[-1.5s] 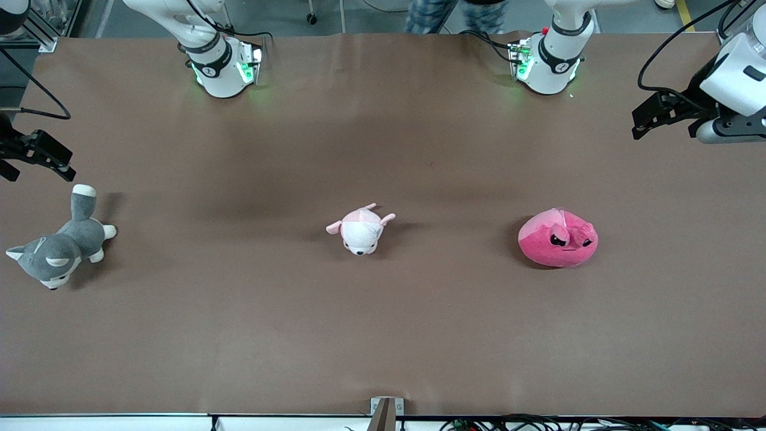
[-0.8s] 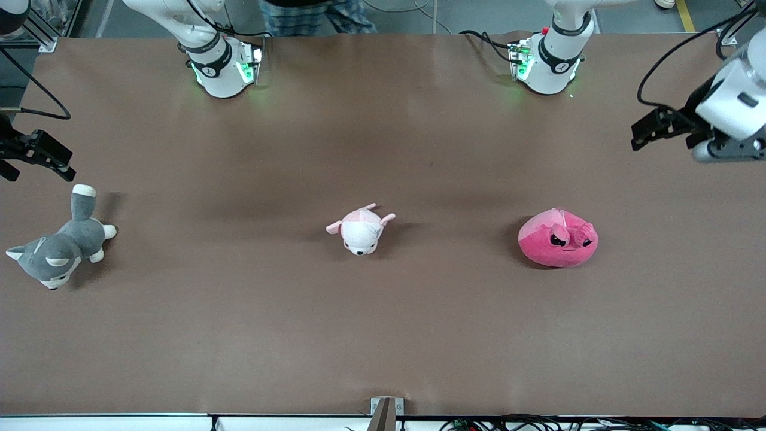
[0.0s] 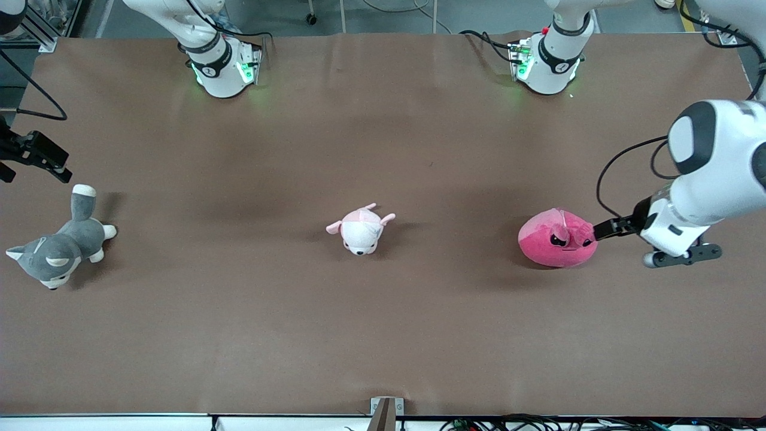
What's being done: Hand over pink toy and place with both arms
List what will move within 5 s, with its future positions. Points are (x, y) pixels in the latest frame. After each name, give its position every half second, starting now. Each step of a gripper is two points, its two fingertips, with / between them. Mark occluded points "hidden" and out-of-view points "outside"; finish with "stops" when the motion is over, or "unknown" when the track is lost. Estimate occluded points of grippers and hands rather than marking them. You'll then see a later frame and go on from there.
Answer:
bright pink round plush toy: (558, 238) (557, 238) (557, 238) (545, 239) (490, 220) (446, 196) (403, 171) (362, 147) (357, 148) (351, 148) (347, 149)
robot's left gripper: (597, 237)/(634, 231) (578, 237)/(609, 231) (582, 235)/(590, 233) (573, 234)/(576, 233) (510, 203)/(514, 203) (453, 163)/(457, 164) (392, 133)/(395, 133) (356, 122)/(360, 122) (353, 121)/(356, 121) (348, 121)/(352, 121) (345, 122)/(349, 122)
robot's right gripper: (14, 178)/(66, 179) (14, 179)/(66, 180) (14, 179)/(66, 180) (14, 179)/(67, 180) (29, 170)/(77, 168) (48, 169)/(93, 162) (130, 174)/(163, 157) (201, 172)/(225, 155) (249, 152)/(274, 138) (268, 142)/(294, 130) (281, 133)/(308, 123)

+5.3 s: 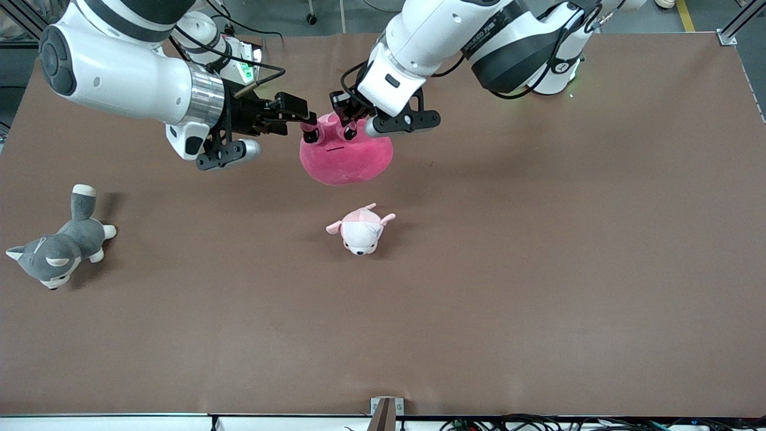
bright pink round plush toy: (346, 150) (340, 150) (339, 148) (338, 147) (340, 148) (323, 155) (303, 166) (268, 194) (232, 222) (212, 239) (214, 239)
robot's left gripper: (343, 123)/(346, 123) (339, 122)/(342, 122) (337, 121)/(341, 120) (337, 121)/(340, 121) (337, 122)/(341, 122) (339, 135)/(358, 134) (417, 179)/(456, 164) (542, 217)/(587, 201) (629, 194)/(683, 185) (648, 162)/(705, 157) (649, 142)/(702, 138)
robot's right gripper: (288, 129)/(315, 119) (294, 132)/(321, 124) (295, 133)/(320, 126) (295, 128)/(318, 122) (306, 126)/(310, 125) (305, 125)/(309, 124) (264, 145)/(268, 144) (183, 191)/(186, 191) (181, 218)/(183, 217) (183, 225)/(184, 224) (184, 229)/(186, 228)

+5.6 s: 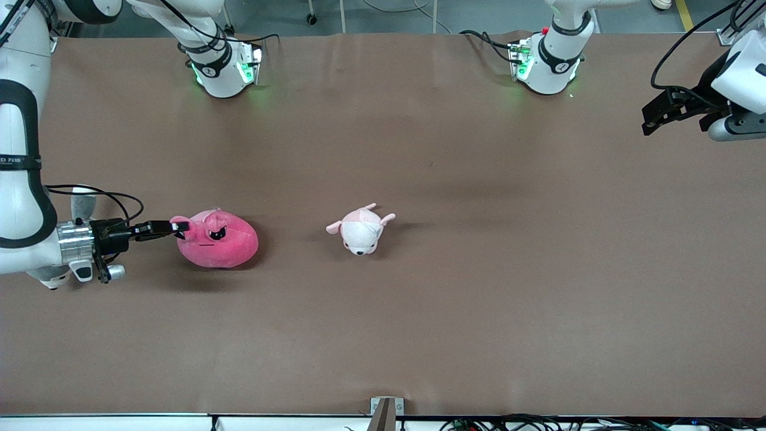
robot's right gripper: (186, 226)/(187, 225) (187, 226)/(188, 225) (188, 230)/(192, 228) (152, 243)/(166, 235) (100, 233)/(124, 221) (56, 201)/(101, 194) (17, 207)/(68, 203) (17, 194)/(69, 191) (25, 179)/(75, 178) (26, 180)/(76, 180) (33, 180)/(82, 180)

